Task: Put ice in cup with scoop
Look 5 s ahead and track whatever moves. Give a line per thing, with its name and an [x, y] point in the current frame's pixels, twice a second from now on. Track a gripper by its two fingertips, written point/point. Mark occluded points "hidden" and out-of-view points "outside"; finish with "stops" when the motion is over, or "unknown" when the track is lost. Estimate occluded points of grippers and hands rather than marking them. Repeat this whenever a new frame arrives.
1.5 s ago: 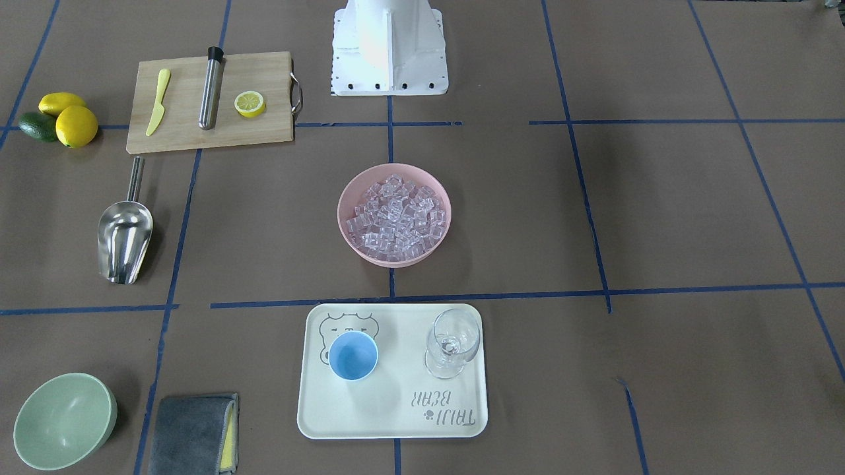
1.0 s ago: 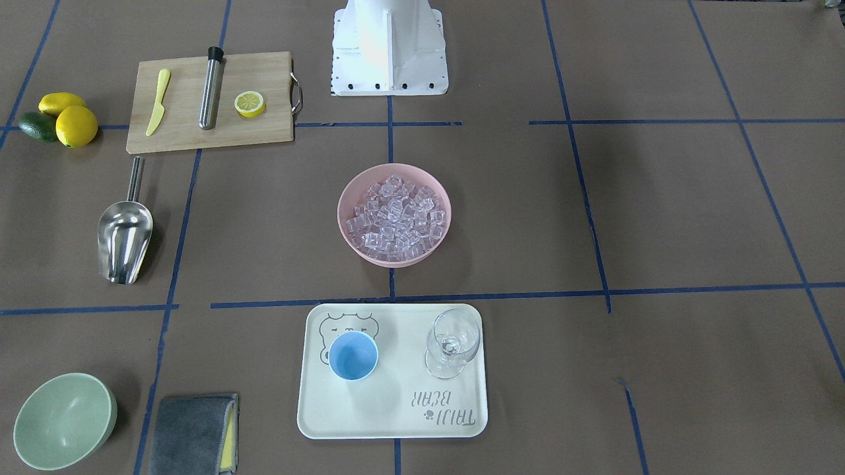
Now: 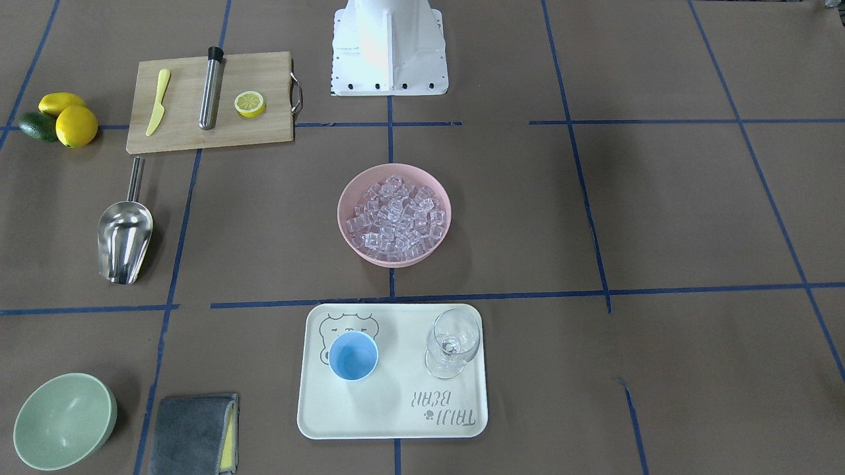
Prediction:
metal scoop: [125, 228] [125, 228] [125, 228] [125, 228] [125, 228] [125, 228] [127, 227] [147, 215] [167, 203] [217, 187] [273, 172]
robot's left gripper: outside [838, 209]/[790, 185] [793, 212]/[750, 180] [763, 213]/[725, 176] [760, 213]/[722, 176] [756, 215]/[718, 178] [685, 229]/[656, 187] [568, 241]/[552, 197] [499, 239]/[488, 197] [470, 239]/[459, 199] [463, 242]/[451, 202]
robot's right gripper: outside [32, 201]/outside [102, 185]/[55, 189] [150, 185]/[106, 184] [172, 182]/[130, 182] [164, 184]/[136, 183] [152, 184]/[141, 184] [162, 171]/[152, 172] [173, 158]/[162, 161] [218, 145]/[207, 150] [261, 130]/[250, 136]

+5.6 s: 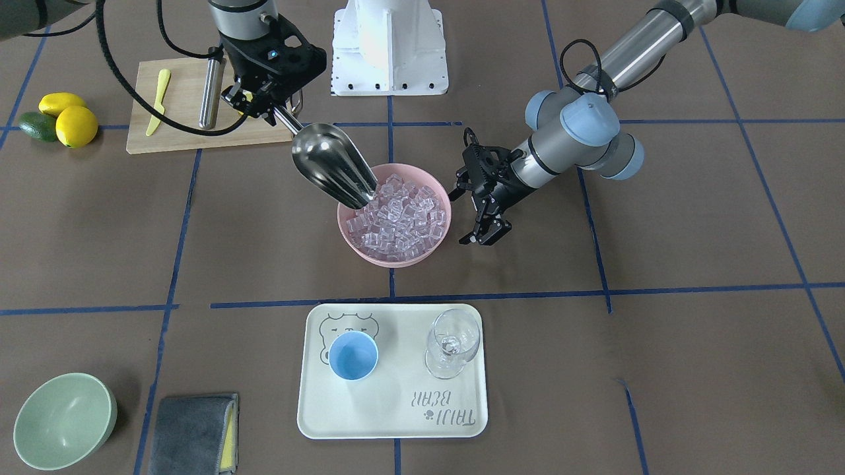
metal scoop: [326, 157] [334, 166] [341, 176] [348, 184] [351, 185] [355, 186] [359, 184] [362, 182] [361, 182] [363, 185] [366, 190]
robot's right gripper: [283, 115]/[274, 122] [282, 119]/[273, 127] [288, 129]/[281, 138] [300, 144]/[294, 152] [300, 148]/[294, 157] [291, 152]/[286, 160] [298, 153]/[293, 161] [302, 149]/[296, 157] [298, 146]/[292, 154] [309, 150]/[302, 158] [307, 151]/[300, 159]

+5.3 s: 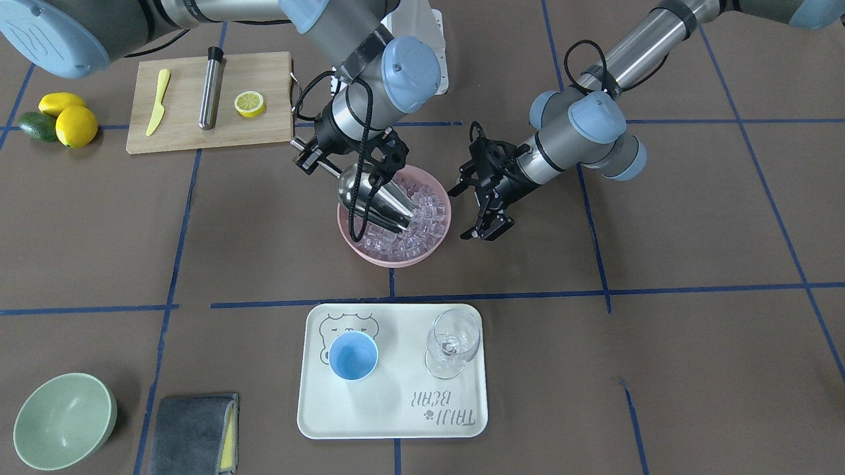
metal scoop: [368, 193] [364, 188] [360, 185] [370, 191] [376, 196] [381, 200] [383, 202] [383, 201] [371, 212] [346, 237] [322, 262]
robot's right gripper: [307, 155]/[301, 163] [301, 150]/[296, 158] [293, 149]/[288, 158] [306, 161]/[302, 170] [318, 169]/[313, 178] [320, 177]/[316, 186] [326, 179]/[321, 187] [326, 181]/[321, 189] [326, 178]/[321, 187] [302, 177]/[295, 185] [268, 203]/[259, 211]

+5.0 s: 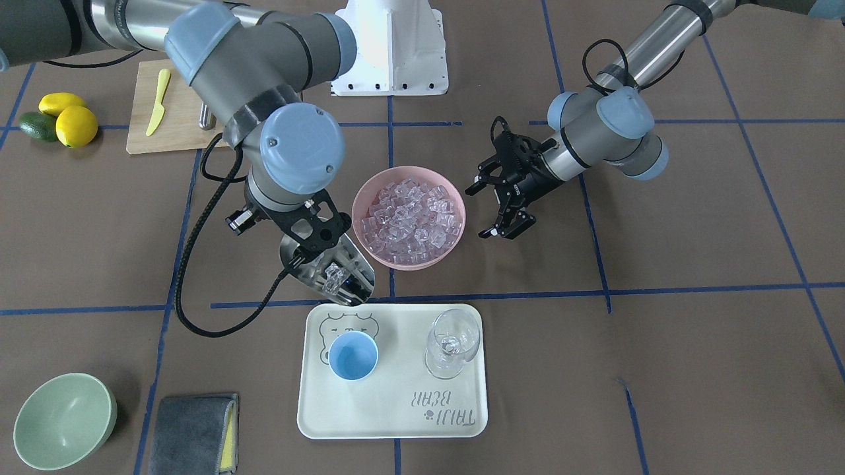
metal scoop: [321, 263] [304, 281] [288, 299] [277, 302] [270, 301] [273, 302] [231, 277] [169, 240] [119, 209] [119, 198] [125, 214]
robot's left gripper: [480, 237]/[468, 197] [488, 238]/[475, 199] [489, 238]/[476, 199] [491, 238]/[478, 199] [497, 234]/[484, 196] [497, 234]/[484, 195] [505, 238]/[491, 199] [534, 242]/[519, 202] [552, 243]/[535, 202] stops
robot's right gripper: [268, 205]/[258, 212] [254, 236]/[244, 245] [214, 240]/[204, 250] [200, 244]/[189, 255] [190, 241]/[180, 252] [195, 242]/[185, 254] [191, 233]/[179, 242] [152, 195]/[138, 199] [137, 142]/[122, 143] [142, 134]/[129, 134] [145, 154]/[133, 155]

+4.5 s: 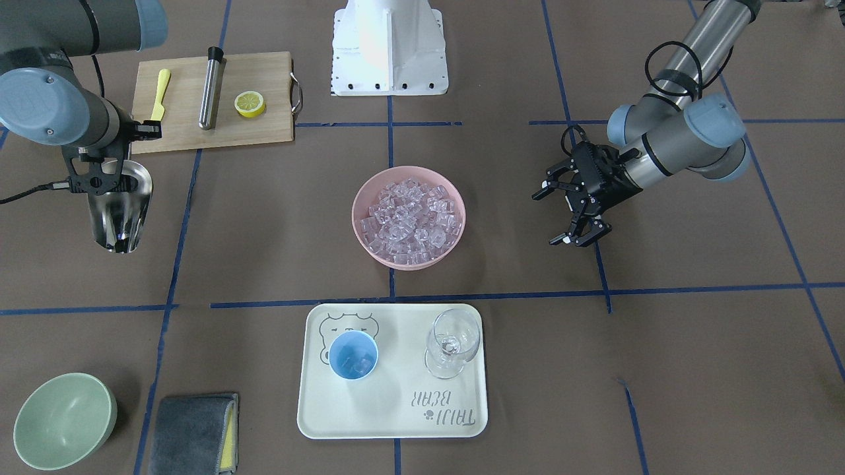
metal scoop: [119, 197] [125, 213] [131, 216] [138, 218] stops
robot's left gripper: [551, 243]/[535, 202] [550, 243]/[534, 202] [550, 243]/[534, 202] [553, 244]/[536, 203] [571, 251]/[552, 210] [667, 274]/[632, 236] [775, 286]/[722, 260] outside/[792, 251] outside/[827, 225] outside/[826, 215] outside/[831, 202]
robot's right gripper: [143, 133]/[130, 133] [144, 153]/[132, 153] [149, 159]/[138, 159] [156, 157]/[141, 157] [165, 155]/[119, 155] [95, 176]/[38, 171] [47, 194]/outside [8, 219]/outside outside outside outside

